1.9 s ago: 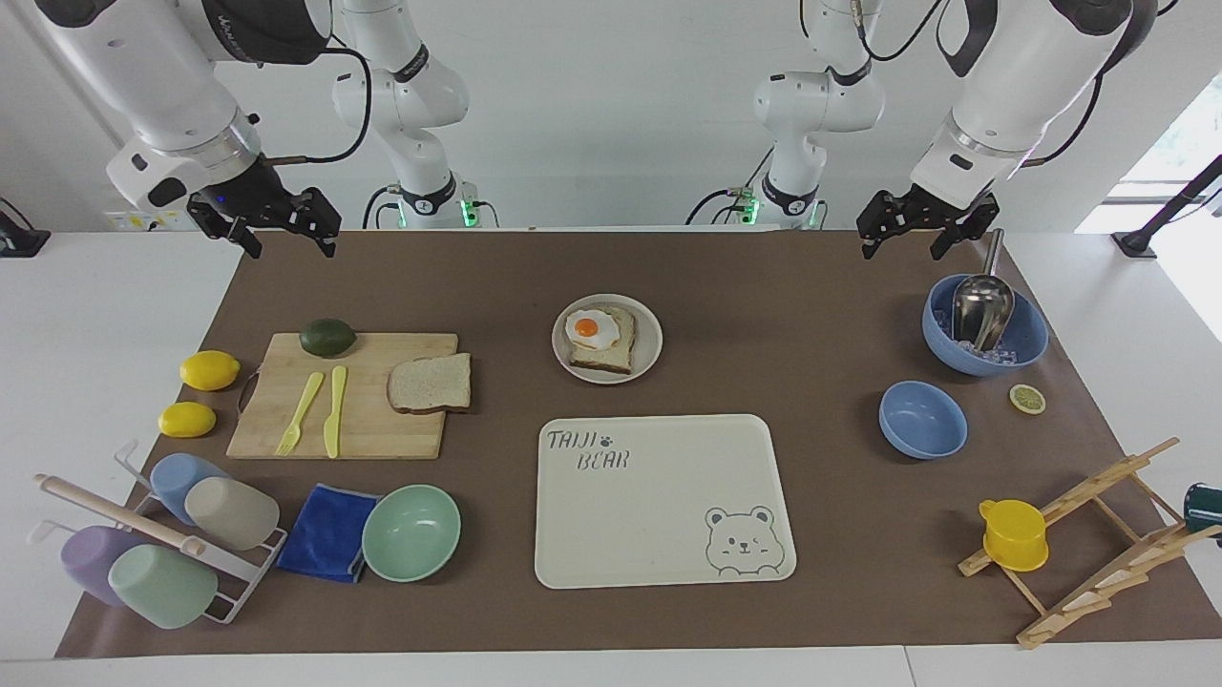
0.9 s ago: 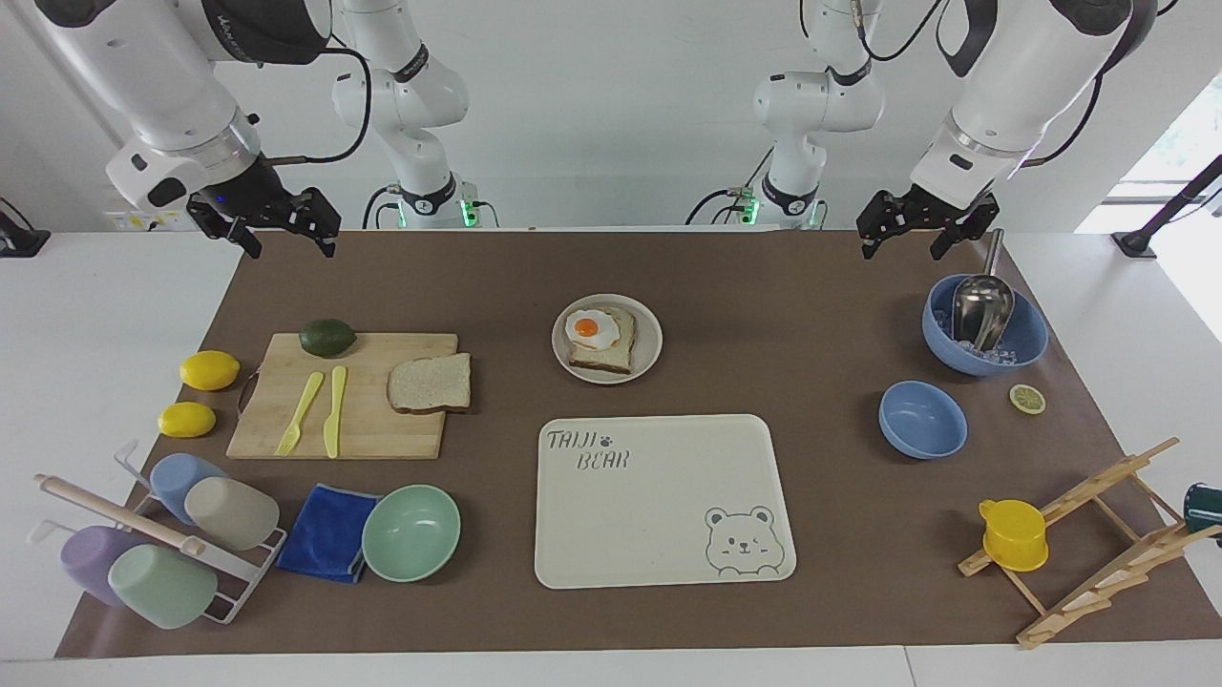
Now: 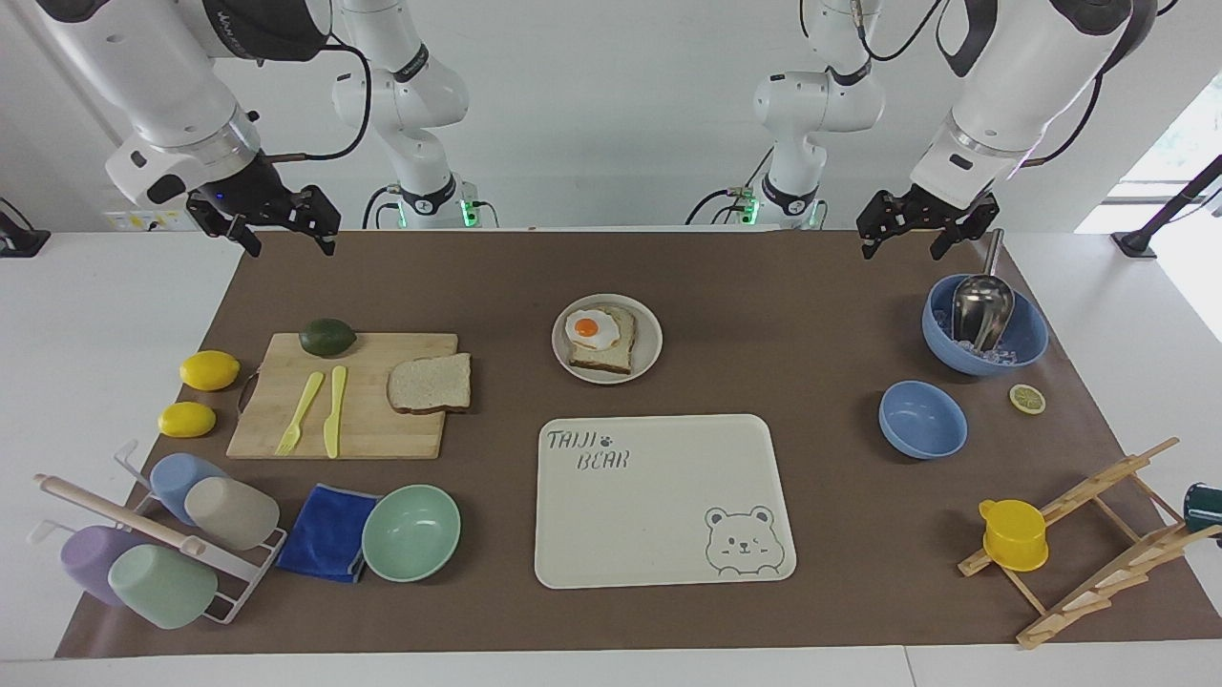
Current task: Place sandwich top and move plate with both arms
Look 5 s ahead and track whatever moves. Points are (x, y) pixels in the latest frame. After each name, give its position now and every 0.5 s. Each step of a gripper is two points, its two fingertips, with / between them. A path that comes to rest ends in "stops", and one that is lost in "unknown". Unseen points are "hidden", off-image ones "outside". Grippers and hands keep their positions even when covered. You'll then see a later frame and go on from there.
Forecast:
plain bread slice: (430, 384) (430, 384) (430, 384) (430, 384) (430, 384) (430, 384) (430, 384) (443, 373) (487, 304) (535, 296) (572, 312)
robot's right gripper: (261, 250)/(330, 249) (311, 279)/(377, 278) (419, 326)/(474, 338) (453, 359)/(502, 375) (446, 373)/(493, 388) (436, 374)/(482, 389) (440, 378)/(468, 387) (457, 364)/(464, 366) (492, 292)/(497, 295) (545, 277)/(550, 279) (577, 293)/(582, 295)

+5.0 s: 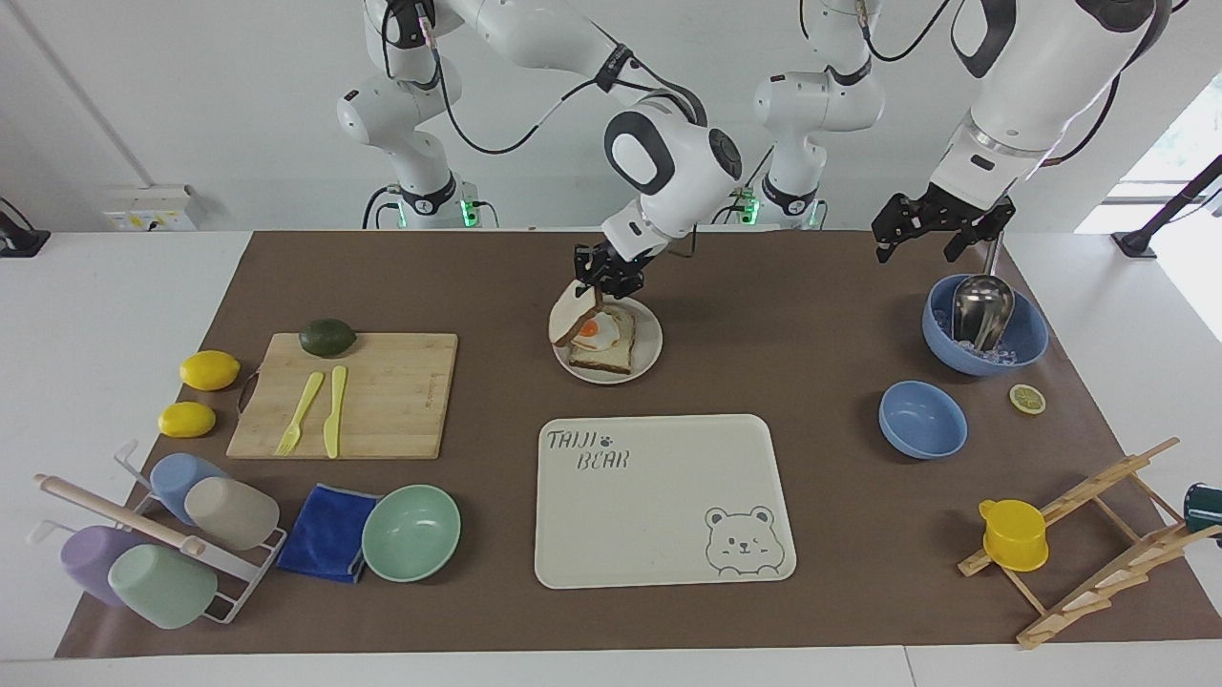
plain bread slice: (575, 313) (582, 322) (588, 324) (596, 332) stops
robot's left gripper: (887, 255)/(951, 253) (890, 256)/(954, 254) (891, 261)/(954, 258) (888, 265)/(951, 262) (884, 272)/(946, 269) (786, 304)/(842, 303) (692, 326)/(743, 329) (659, 328)/(703, 330) (648, 336)/(678, 336) (651, 338)/(676, 337) (659, 340)/(663, 339)
robot's right gripper: (578, 294)/(583, 296) (585, 306)/(590, 308) (596, 307)/(602, 309) (598, 304)/(638, 314) (533, 284)/(589, 296) (359, 226)/(424, 236) (327, 246)/(392, 251) (283, 265)/(347, 272) (266, 275)/(333, 277) (258, 285)/(325, 286) (266, 280)/(334, 280)

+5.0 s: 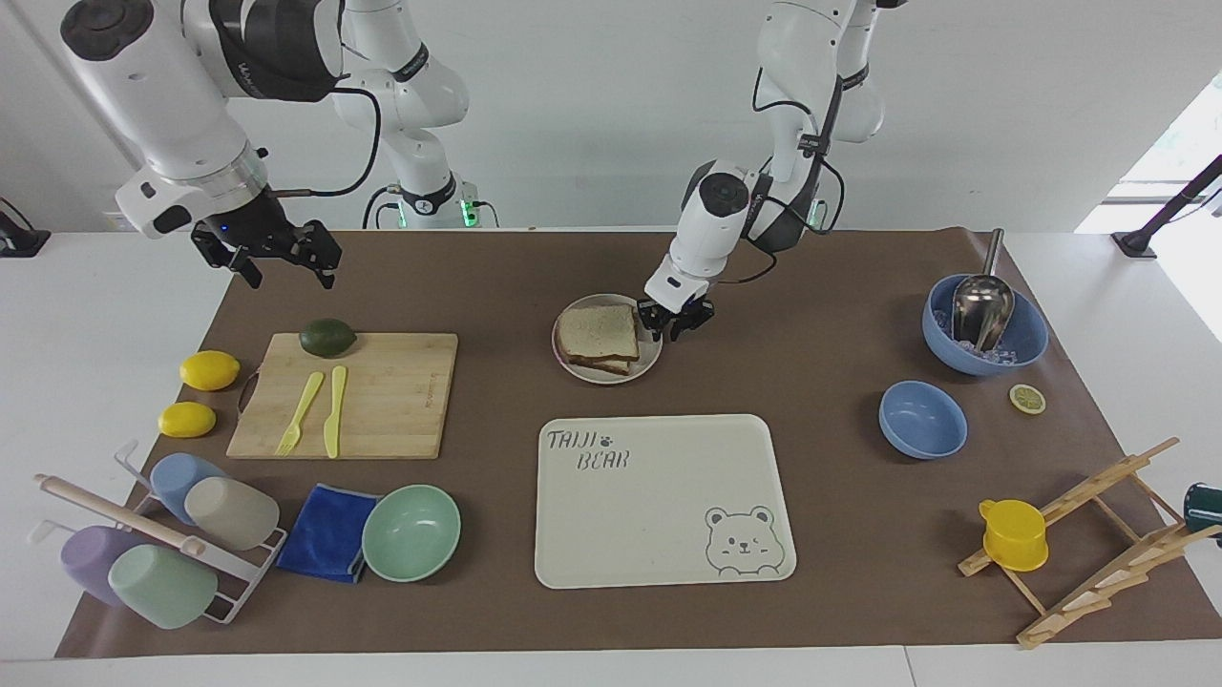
plain bread slice: (598, 332) (604, 342) (611, 350) (640, 377) (658, 494) (652, 491) (646, 476) stops
round white plate: (607, 338) (614, 346) (622, 354) (652, 379) (668, 491) (663, 491) (657, 478) stops
bread slice with egg: (601, 340) (609, 348) (617, 356) (646, 382) (664, 493) (658, 491) (651, 480) stops
robot's left gripper: (658, 340)/(665, 340) (660, 340)/(662, 340) (690, 343)/(692, 343) (731, 392)/(733, 391) (728, 467)/(730, 467) (726, 474)/(728, 474) (719, 468)/(721, 468) (718, 466)/(756, 464) (830, 401)/(886, 396) (870, 319)/(932, 313) (886, 255)/(949, 250)

